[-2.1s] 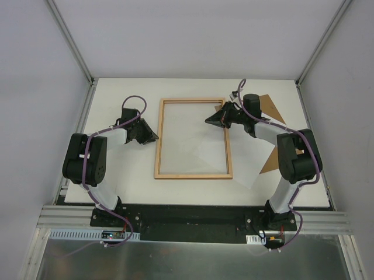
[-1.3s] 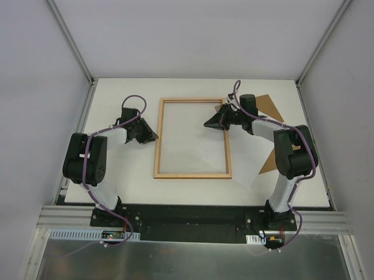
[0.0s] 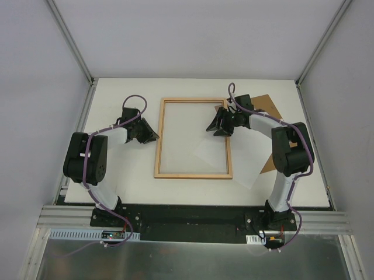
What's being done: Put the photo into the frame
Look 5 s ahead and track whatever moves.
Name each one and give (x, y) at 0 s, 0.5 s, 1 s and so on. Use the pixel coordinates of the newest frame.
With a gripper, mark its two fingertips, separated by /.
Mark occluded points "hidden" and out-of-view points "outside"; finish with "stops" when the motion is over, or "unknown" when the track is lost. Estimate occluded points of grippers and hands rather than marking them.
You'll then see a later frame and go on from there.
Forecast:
wooden picture frame: (193, 138) (193, 138) (194, 138) (196, 138) (196, 138) (196, 138) (196, 138) (196, 138) (194, 137) (187, 139) (175, 142)
clear glazing pane: (193, 137) (193, 137) (194, 138) (196, 138) (196, 138) (196, 138) (196, 138) (196, 138) (194, 137) (187, 139) (175, 142)
robot's left gripper: (155, 139)/(157, 137) (155, 139)/(157, 137) (156, 139)/(158, 137) (156, 140)/(159, 138) (156, 140)/(159, 138) (156, 140)/(159, 138) (156, 140)/(159, 138) (156, 140)/(159, 138) (156, 140)/(159, 138) (147, 142)/(153, 138) (137, 145)/(144, 140)
robot's right gripper: (208, 130)/(214, 134) (211, 131)/(220, 135) (216, 131)/(226, 135) (226, 126)/(236, 129) (228, 130)/(236, 132) (229, 135)/(235, 136) (230, 134)/(231, 135) (227, 135)/(232, 135) (229, 136)/(231, 136) (219, 136)/(222, 136) (208, 139)/(210, 139)

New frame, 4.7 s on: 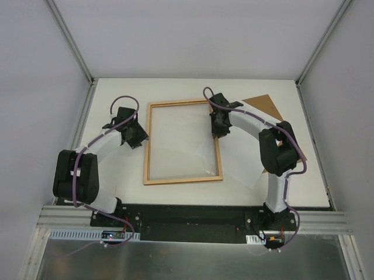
wooden picture frame: (182, 141) (169, 142) (160, 142) (157, 142) stops
clear glazing pane: (182, 141) (169, 142) (160, 142) (157, 142) stops
robot's left gripper: (142, 143)/(148, 138) (136, 146)/(143, 141) (137, 147)/(144, 142) (147, 143)/(155, 138) (194, 133)/(203, 132) (204, 130)/(212, 130) (206, 130)/(215, 130) stops
robot's right gripper: (215, 137)/(217, 137) (202, 140)/(204, 141) (191, 139)/(193, 140) (197, 131)/(211, 133) (246, 147)/(261, 157) (250, 159)/(263, 172) (249, 162)/(262, 175) (245, 160)/(257, 173) (246, 156)/(255, 167) (248, 151)/(251, 156) (253, 151)/(253, 151)

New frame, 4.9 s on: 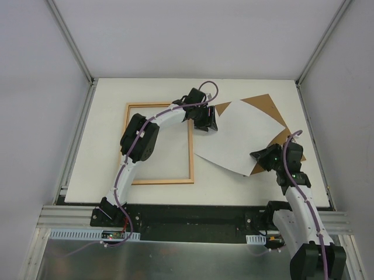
white photo sheet: (238, 136) (245, 128) (207, 114) (177, 124) (167, 144) (160, 144) (157, 140) stops
robot's left gripper: (209, 130)/(218, 129) (186, 113)/(198, 109) (123, 131)/(137, 121) (101, 138)/(114, 126) (105, 142)/(117, 130) (110, 141)/(122, 130) (112, 140)/(123, 129) (112, 140)/(123, 129) (113, 139)/(124, 129) (112, 136)/(121, 127) (112, 140)/(115, 137)
robot's right gripper: (252, 153)/(252, 154) (263, 127)/(263, 127) (225, 92)/(225, 92) (189, 110)/(189, 110) (188, 150)/(188, 150) (183, 155)/(183, 155) (178, 151)/(178, 151) (175, 151)/(175, 151) (176, 155)/(183, 157) (194, 146)/(204, 147) (191, 144)/(201, 144)

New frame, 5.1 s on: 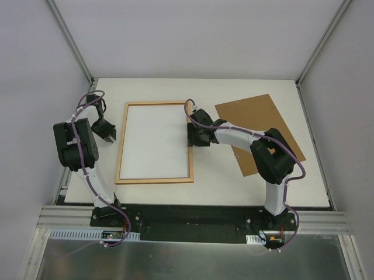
wooden picture frame: (156, 142) (158, 142) (170, 143) (173, 142) (169, 143) stops
white photo sheet: (155, 141) (157, 141) (169, 143) (173, 142) (169, 143) stops
robot's left gripper: (112, 141)/(114, 139) (113, 142)/(116, 139) (114, 143)/(118, 139) (123, 143)/(127, 139) (128, 142)/(132, 139) (126, 140)/(131, 136) (140, 127)/(150, 120) (204, 137)/(215, 134) (218, 140)/(228, 137) (219, 144)/(229, 141) (218, 145)/(227, 142)
robot's right gripper: (189, 145)/(198, 145) (193, 146)/(195, 146) (200, 148)/(202, 148) (201, 147)/(203, 147) (204, 148)/(205, 148) (200, 150)/(207, 150) (241, 126)/(256, 132) (273, 127)/(288, 137) (281, 126)/(295, 138) (281, 127)/(295, 139) (274, 132)/(288, 143)

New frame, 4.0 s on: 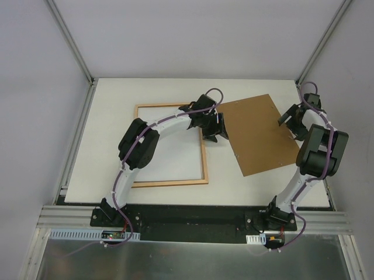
brown backing board: (258, 134) (257, 134) (256, 134) (255, 135) (254, 135) (253, 135) (252, 136) (250, 136) (249, 136) stops
robot's left gripper: (218, 141)/(228, 138) (219, 144)/(228, 141) (218, 145)/(227, 142) (215, 148)/(225, 144) (198, 136)/(209, 133) (151, 149)/(162, 143) (142, 151)/(153, 145) stops
robot's right gripper: (282, 126)/(296, 138) (281, 128)/(294, 139) (273, 132)/(287, 143) (263, 142)/(279, 152) (239, 134)/(249, 135) (225, 144)/(234, 142) (224, 147)/(233, 145) (225, 150)/(233, 147) (219, 152)/(227, 149) (215, 152)/(221, 149) (214, 152)/(218, 150)

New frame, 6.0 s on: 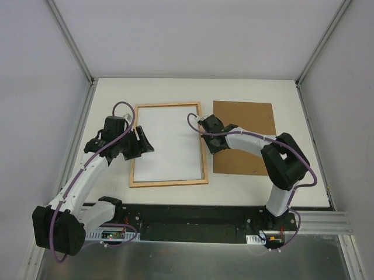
robot's right gripper: (214, 150)/(214, 150) (213, 152)/(216, 150) (212, 153)/(216, 151) (214, 153)/(217, 152) (216, 152)/(216, 152) (217, 152)/(217, 152) (215, 152)/(218, 151) (217, 156)/(220, 154) stops

